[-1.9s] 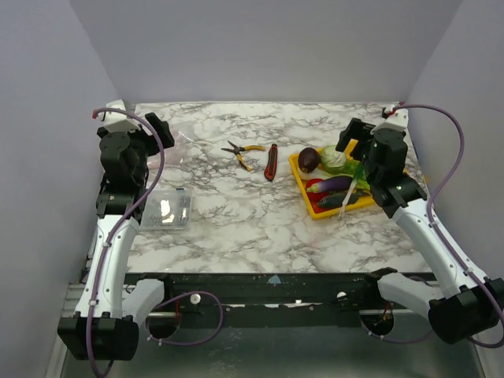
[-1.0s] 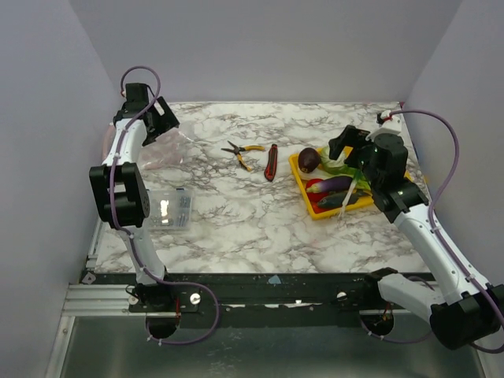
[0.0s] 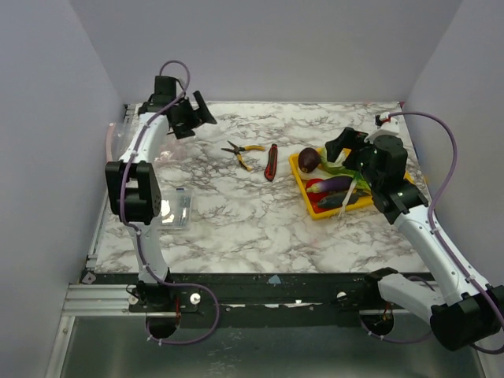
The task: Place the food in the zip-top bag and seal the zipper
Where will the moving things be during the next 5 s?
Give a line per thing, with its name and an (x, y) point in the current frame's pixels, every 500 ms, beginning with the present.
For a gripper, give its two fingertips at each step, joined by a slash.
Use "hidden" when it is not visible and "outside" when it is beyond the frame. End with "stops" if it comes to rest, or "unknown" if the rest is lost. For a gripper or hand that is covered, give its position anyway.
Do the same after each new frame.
clear zip-top bag: (151, 146) (151, 146) (152, 146) (153, 146) (179, 166) (219, 202) (238, 221) (241, 224) stops
robot's left gripper: (195, 134)/(215, 122) (165, 121)/(190, 117) (165, 129)/(190, 133) (179, 138)/(179, 138) (201, 142)/(202, 142) (247, 228)/(247, 228) (252, 220)/(276, 234) (215, 174)/(239, 177) (224, 179)/(239, 180) stops
robot's right gripper: (329, 143)/(355, 148) (327, 145)/(353, 150) (326, 145)/(352, 151) (325, 148)/(351, 154) (321, 155)/(346, 160) (311, 167)/(334, 169) (291, 183)/(313, 183) (291, 186)/(313, 187) (293, 186)/(314, 187) stops

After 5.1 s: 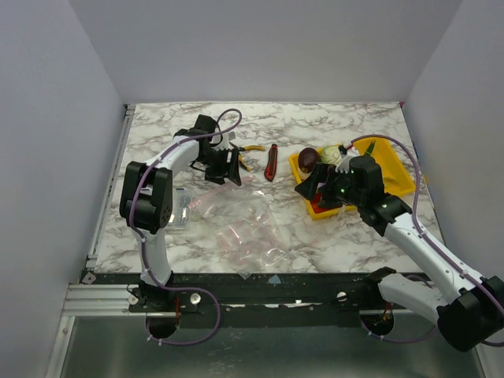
clear zip-top bag: (241, 224) (242, 224) (239, 216) (208, 193) (214, 202) (222, 203) (226, 205) (241, 214) (256, 227) stops
robot's left gripper: (226, 184)/(240, 183) (233, 191)/(238, 190) (232, 183)/(232, 183) (203, 159)/(203, 159) (245, 199)/(246, 199) (253, 192)/(253, 192) (252, 194)/(256, 195) (227, 184)/(245, 192) (235, 206)/(254, 212) (248, 215)/(267, 222) (244, 226)/(261, 231)
robot's right gripper: (296, 188)/(317, 189) (296, 187)/(317, 189) (296, 189)/(317, 193) (273, 185)/(295, 191) (270, 185)/(286, 194) (260, 181)/(273, 190) (251, 177)/(255, 181) (250, 177)/(250, 177) (274, 193)/(278, 195) (287, 247)/(295, 255) (285, 239)/(289, 247)

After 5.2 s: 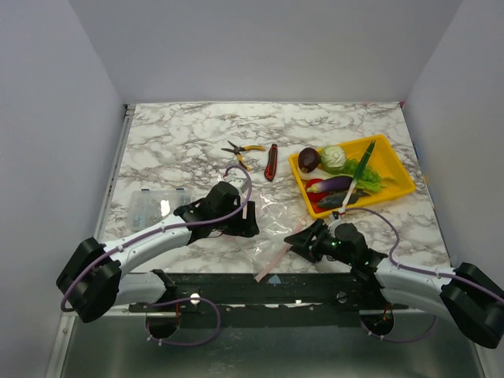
clear zip-top bag: (258, 228) (257, 227) (256, 226) (254, 224) (244, 213) (233, 205) (230, 199) (233, 197) (237, 197) stops
robot's left gripper: (241, 228)/(259, 231) (238, 233)/(256, 235) (239, 232)/(257, 235) (240, 231)/(257, 234) (236, 217)/(257, 224) (234, 206)/(251, 213) (241, 206)/(249, 211) (241, 208)/(242, 208) (241, 206)/(241, 206) (233, 201)/(242, 205) (236, 187)/(244, 191)
robot's right gripper: (286, 238)/(291, 247) (285, 241)/(292, 249) (280, 237)/(285, 245) (272, 225)/(275, 231) (254, 209)/(254, 209) (238, 195)/(238, 195) (238, 191)/(238, 191) (243, 183)/(257, 200) (268, 197)/(279, 203) (258, 202)/(258, 202) (248, 196)/(248, 196)

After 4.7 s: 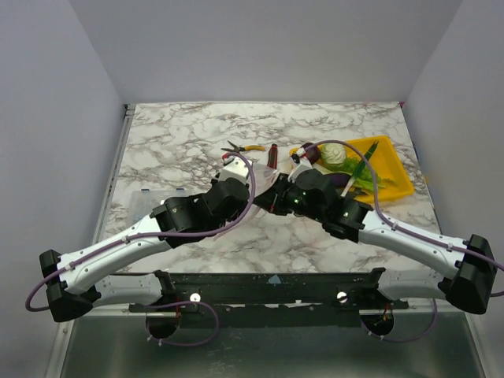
clear zip-top bag: (239, 198) (236, 197) (231, 187) (229, 190) (229, 193) stops
green onion: (355, 176) (355, 176) (355, 176) (355, 176) (355, 176) (357, 175) (366, 167) (360, 160) (295, 154) (246, 149) (231, 145)
robot's left gripper: (230, 197)/(240, 201) (238, 187)/(240, 188) (225, 169)/(225, 169) (234, 177)/(234, 177) (242, 186)/(242, 186) (243, 187)/(244, 187) (244, 187)/(244, 187) (243, 186)/(243, 186) stops
robot's right gripper: (254, 200)/(254, 200) (246, 194)/(246, 194) (247, 181)/(252, 182) (274, 170)/(292, 172) (351, 166)/(362, 174) (355, 170)/(366, 182) (352, 167)/(358, 174) (375, 154)/(376, 155) (310, 142)/(310, 142) (248, 165)/(248, 164) (233, 153)/(233, 152)

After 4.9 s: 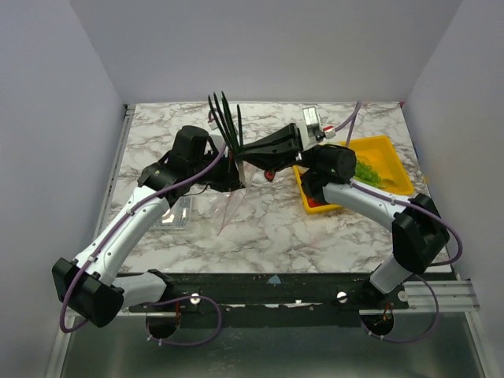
clear zip-top bag: (228, 194) (226, 195) (229, 197) (234, 200) (235, 201) (235, 200) (233, 194) (231, 183) (225, 186) (218, 185) (220, 181)
green onion: (232, 142) (227, 159) (223, 174) (224, 182) (225, 204) (227, 220) (229, 216) (232, 209) (228, 212) (218, 213) (219, 207)
robot's left gripper: (246, 183)/(246, 184) (245, 184)/(245, 184) (238, 187)/(239, 187) (235, 189)/(235, 189) (235, 187)/(235, 187) (234, 186)/(234, 186) (233, 178)/(233, 178) (233, 176)/(233, 176) (226, 182)/(229, 183) (216, 192)/(216, 192) (223, 181)/(223, 181)
robot's right gripper: (234, 153)/(234, 152) (230, 163)/(230, 161) (234, 178)/(234, 177) (232, 181)/(231, 160) (243, 171)/(247, 152) (250, 164)/(259, 161) (236, 173)/(236, 173) (236, 159)/(236, 159) (223, 169)/(223, 169) (222, 171)/(222, 171) (273, 149)/(296, 148)

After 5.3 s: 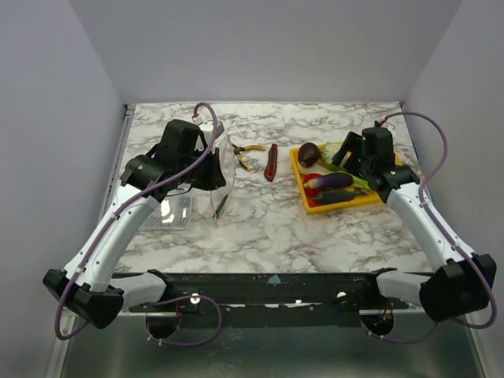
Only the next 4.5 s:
clear zip-top bag: (221, 180) (226, 178) (228, 177) (228, 177) (228, 177) (228, 177) (228, 177) (228, 178) (231, 180) (233, 183)
celery stalk: (348, 176) (348, 176) (348, 176) (348, 176) (347, 176) (353, 176) (367, 174) (394, 166) (384, 124) (318, 110)
purple eggplant: (329, 181) (329, 181) (329, 181) (330, 181) (332, 180) (336, 178) (338, 176) stops
robot's left gripper: (225, 182)/(225, 182) (231, 181)/(231, 181) (231, 184)/(231, 184) (229, 184)/(229, 184) (229, 184)/(229, 184) (229, 184)/(229, 184) (228, 184)/(229, 184) (229, 184)/(229, 184) (233, 187)/(233, 187) (236, 191)/(236, 191)
robot's right gripper: (335, 156)/(356, 166) (363, 169)/(374, 187) (359, 176)/(364, 188) (358, 179)/(359, 191) (360, 183)/(360, 183) (372, 179)/(372, 179) (386, 174)/(386, 174) (404, 162)/(404, 162) (401, 112)/(401, 112) (326, 82)/(326, 82)

